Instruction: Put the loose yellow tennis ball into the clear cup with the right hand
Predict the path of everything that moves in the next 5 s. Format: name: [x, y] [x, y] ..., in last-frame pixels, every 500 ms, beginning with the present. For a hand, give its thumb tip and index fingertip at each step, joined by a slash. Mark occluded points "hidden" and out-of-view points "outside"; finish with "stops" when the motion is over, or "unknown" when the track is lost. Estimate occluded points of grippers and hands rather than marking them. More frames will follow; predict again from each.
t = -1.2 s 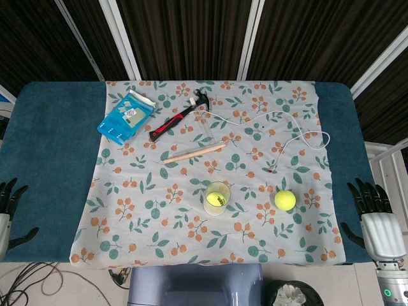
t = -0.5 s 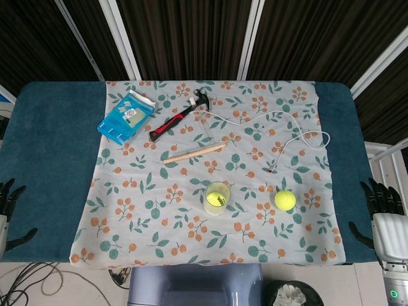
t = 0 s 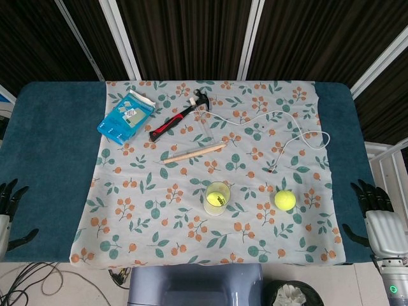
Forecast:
yellow tennis ball: [285, 200] [285, 200] [285, 200] [285, 200] [284, 200] [283, 200] [280, 185] [262, 172] [233, 180] [217, 190] [215, 199]
left robot hand: [38, 229]/[29, 187] [38, 228]/[29, 186] [37, 227]/[26, 185] [35, 226]/[24, 184] [35, 226]/[23, 184] [34, 226]/[21, 183] [33, 225]/[19, 183] [31, 225]/[17, 182] [30, 224]/[15, 182] [28, 224]/[12, 181] [26, 224]/[9, 181]
right robot hand: [343, 224]/[351, 183] [323, 217]/[323, 176] [298, 215]/[292, 177] [283, 215]/[276, 178] [276, 212]/[271, 181] [274, 209]/[273, 193] [271, 194]/[270, 178] [252, 182]/[250, 166] [225, 192]/[221, 175] [210, 202]/[205, 185] [218, 193]/[203, 157]

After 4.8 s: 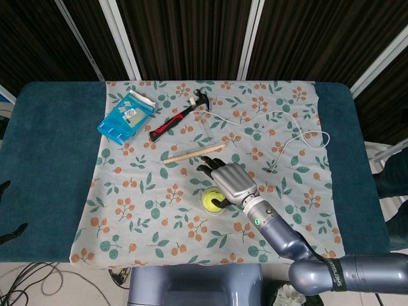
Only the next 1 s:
right robot hand: [212, 200]/[197, 168] [226, 182]/[212, 141] [298, 188]/[295, 143]

